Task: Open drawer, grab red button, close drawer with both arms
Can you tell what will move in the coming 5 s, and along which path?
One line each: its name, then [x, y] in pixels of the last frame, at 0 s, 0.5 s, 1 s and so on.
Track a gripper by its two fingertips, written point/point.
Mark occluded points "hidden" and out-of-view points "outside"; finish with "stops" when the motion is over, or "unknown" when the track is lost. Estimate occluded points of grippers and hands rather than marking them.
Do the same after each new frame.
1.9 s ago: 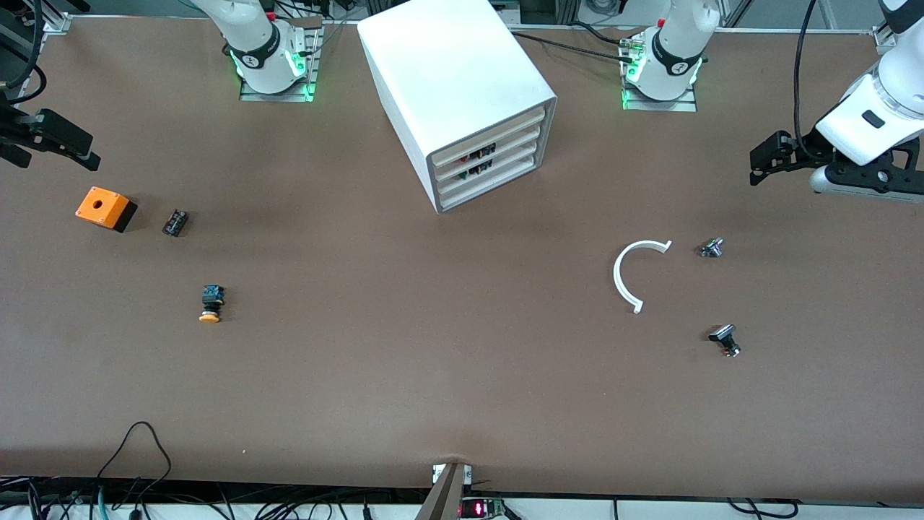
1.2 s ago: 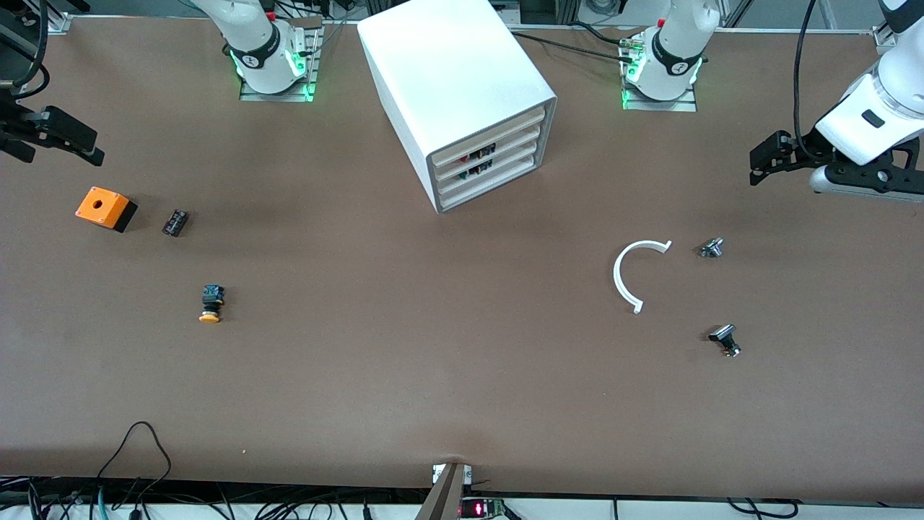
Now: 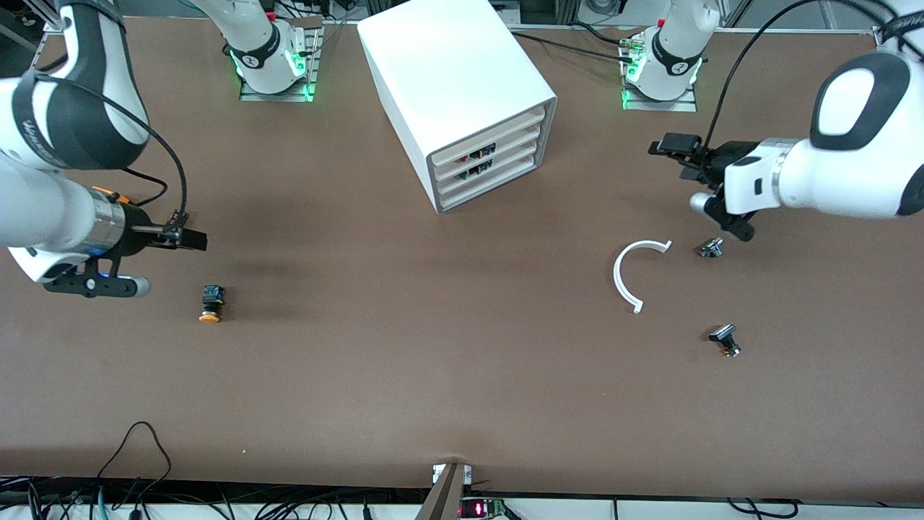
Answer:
red push button: [478, 153] [478, 153] [478, 153] [478, 153] [478, 153] [480, 155] [490, 168] [513, 202] [515, 210] stops
white drawer: [465, 110] [465, 110] [465, 110] [465, 110] [465, 110] [466, 113] [474, 126] [494, 159] [499, 167] stops
robot's left gripper: [652, 148]/[682, 171] [595, 184]/[605, 208] [553, 168]/[557, 189] [527, 153]/[528, 172] [508, 139]/[509, 154] [501, 136]/[501, 139] [514, 155]/[514, 157] [538, 190]/[538, 192] [548, 193]/[550, 208] [594, 186]/[607, 209] [642, 189]/[678, 205]
robot's right gripper: [150, 240]/[200, 245] [189, 253]/[236, 262] [224, 262]/[269, 274] [270, 256]/[312, 272] [311, 250]/[350, 272] [343, 250]/[380, 277] [381, 244]/[414, 276] [430, 236]/[459, 270] [482, 203]/[512, 232] [496, 194]/[524, 223] [503, 196]/[524, 217]

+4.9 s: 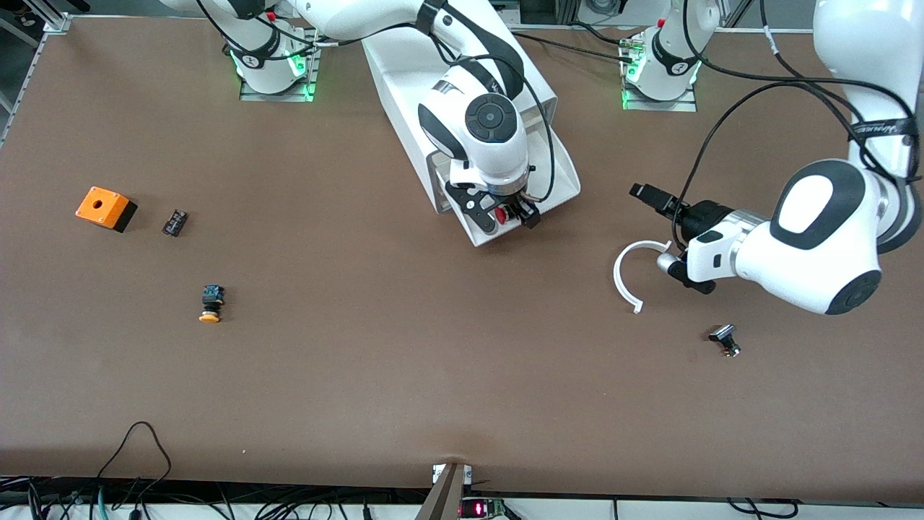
red push button: [515, 211] [509, 213] [500, 216] [412, 247] [337, 276] [262, 305] [257, 308] [266, 305] stops
white drawer: [500, 169] [500, 169] [500, 169] [500, 169] [500, 169] [500, 169] [491, 155] [478, 135] [468, 115] stops
robot's left gripper: [633, 189]/[661, 207] [668, 189]/[719, 205] [681, 212]/[735, 220] [644, 243]/[691, 245] [594, 251]/[635, 241] [530, 246]/[565, 230] [507, 234]/[541, 218] [490, 205]/[526, 193] [477, 185]/[514, 174] [471, 174]/[507, 164] [470, 173]/[507, 163]
robot's right gripper: [499, 194]/[525, 221] [510, 201]/[522, 212] [498, 209]/[510, 222] [408, 240]/[426, 248] [300, 281]/[319, 282] [235, 308]/[252, 306] [257, 305]/[272, 303] [256, 305]/[272, 303] [227, 315]/[266, 310] [173, 304]/[221, 298] [119, 251]/[175, 252]

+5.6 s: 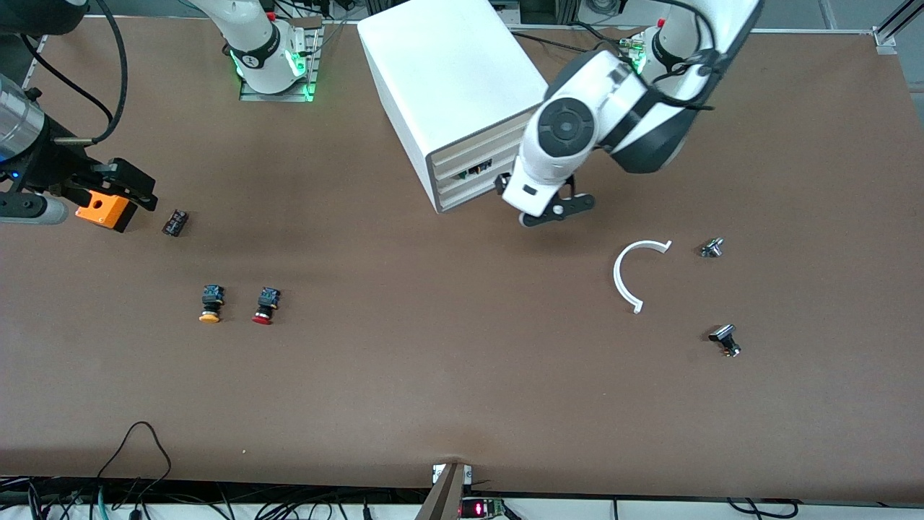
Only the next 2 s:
robot's left gripper: [509, 186]/[551, 174] [584, 192]/[634, 188] [667, 191]/[723, 194] [762, 191]/[819, 194] [754, 191]/[811, 195]
robot's right gripper: [91, 202]/[151, 206] [77, 189]/[137, 196] [76, 179]/[137, 186] [62, 181]/[123, 188] [60, 183]/[122, 186]

